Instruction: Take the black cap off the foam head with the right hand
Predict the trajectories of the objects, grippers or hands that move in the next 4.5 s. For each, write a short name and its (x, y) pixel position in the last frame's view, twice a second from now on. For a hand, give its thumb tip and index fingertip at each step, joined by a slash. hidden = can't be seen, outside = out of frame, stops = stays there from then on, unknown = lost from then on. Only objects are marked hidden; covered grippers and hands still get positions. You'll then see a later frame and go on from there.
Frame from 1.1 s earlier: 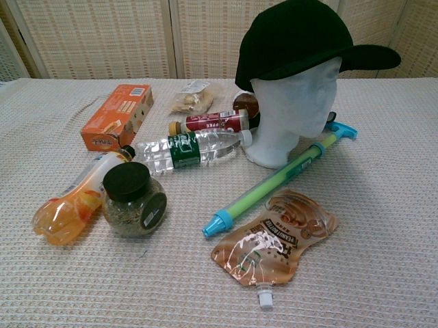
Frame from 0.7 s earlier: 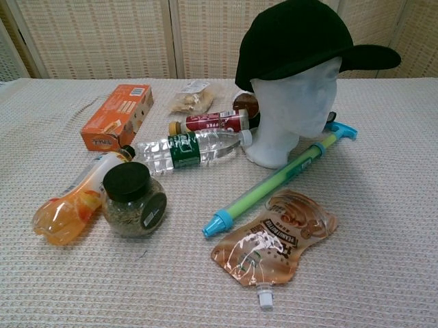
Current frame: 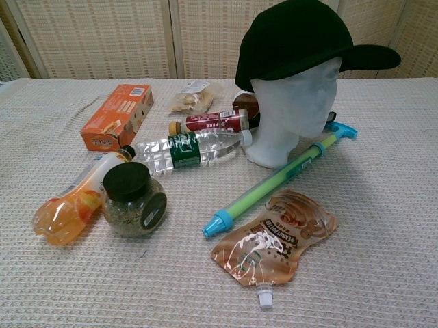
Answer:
black baseball cap: (305, 45) (305, 46) (303, 42) (306, 30) (333, 25) (372, 38) (394, 77) (393, 115) (388, 132) (388, 141)
right robot hand: outside (412, 85)/(383, 37) (373, 67)/(346, 46) outside outside outside outside (409, 96)/(408, 70) (407, 104)/(395, 81) (435, 54)/(431, 35)

